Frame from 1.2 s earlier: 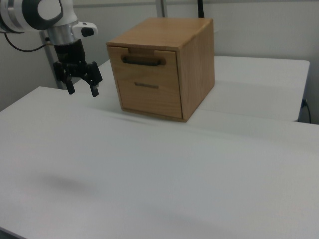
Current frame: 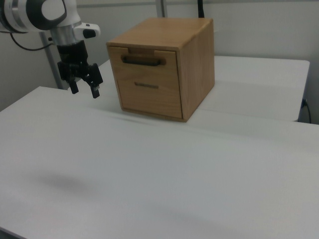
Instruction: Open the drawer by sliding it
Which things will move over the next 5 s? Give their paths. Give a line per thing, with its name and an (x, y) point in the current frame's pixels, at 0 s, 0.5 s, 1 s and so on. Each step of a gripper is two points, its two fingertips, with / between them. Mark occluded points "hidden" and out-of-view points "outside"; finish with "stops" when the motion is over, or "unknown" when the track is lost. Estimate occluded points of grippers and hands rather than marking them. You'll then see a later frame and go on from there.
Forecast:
wooden drawer with black handle: (145, 66) (145, 66) (145, 66) (145, 66) (145, 66) (145, 66) (145, 66) (145, 66) (143, 68) (140, 73) (137, 77)
gripper: (97, 97)/(77, 94) (88, 93)/(81, 84) (89, 80)/(93, 63) (108, 82)/(115, 63) (120, 75)/(124, 54) (131, 73)/(134, 54) (140, 69)/(142, 59) (139, 68)/(140, 59) (139, 65)/(140, 62) (136, 68)/(137, 64) (125, 76)/(126, 73)

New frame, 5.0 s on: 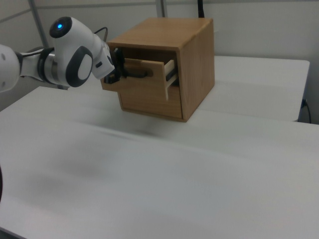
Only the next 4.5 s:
wooden drawer with black handle: (137, 77) (134, 80) (131, 83) stops
gripper: (125, 77)/(126, 73) (115, 85)/(116, 81) (112, 90)/(114, 83) (102, 90)/(112, 68) (93, 85)/(100, 64) (89, 94)/(86, 78) (93, 97)/(80, 90) (96, 96)/(79, 93) (89, 96)/(69, 96) (86, 97)/(65, 95)

